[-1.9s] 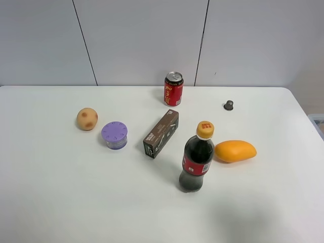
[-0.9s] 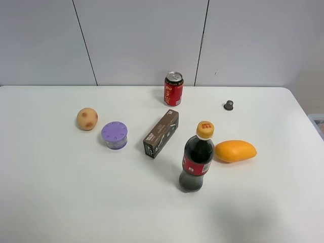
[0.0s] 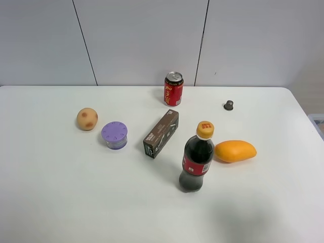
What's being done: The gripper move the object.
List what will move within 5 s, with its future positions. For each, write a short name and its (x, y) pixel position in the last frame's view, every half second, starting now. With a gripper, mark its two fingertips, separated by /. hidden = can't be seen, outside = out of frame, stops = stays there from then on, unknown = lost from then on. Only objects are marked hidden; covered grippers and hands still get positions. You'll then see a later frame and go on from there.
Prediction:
black robot gripper: outside outside outside (27, 73)/(0, 78) (56, 85)/(14, 89) (79, 103)/(44, 105) (95, 114)/(64, 114) (99, 116)/(70, 116) (101, 123)/(72, 122) (98, 125)/(74, 123) (96, 122)/(84, 116)

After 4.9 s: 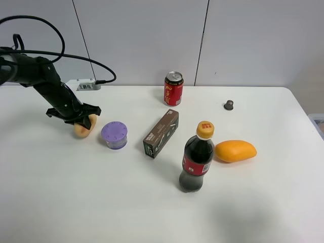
tan spotted potato: (85, 125) (109, 93) (134, 60) (163, 20) (194, 15) (216, 54) (210, 95) (209, 110) (214, 114) (213, 111) (211, 115)
black robot gripper: (90, 129)/(78, 124) (116, 102)/(103, 91) (143, 72)/(129, 58) (176, 30)/(161, 20) (208, 23)/(193, 16) (228, 63)/(214, 55) (219, 104)/(208, 95) (215, 121)/(206, 112) (216, 131)/(208, 120) (215, 130)/(207, 118) (213, 133)/(205, 121)

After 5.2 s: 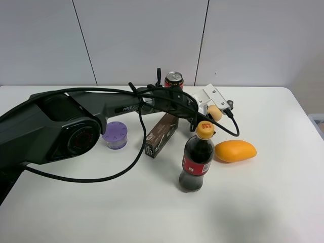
black robot gripper: (213, 134)/(205, 121) (218, 127)/(204, 115) (233, 106)/(220, 98) outside outside outside outside outside outside outside outside

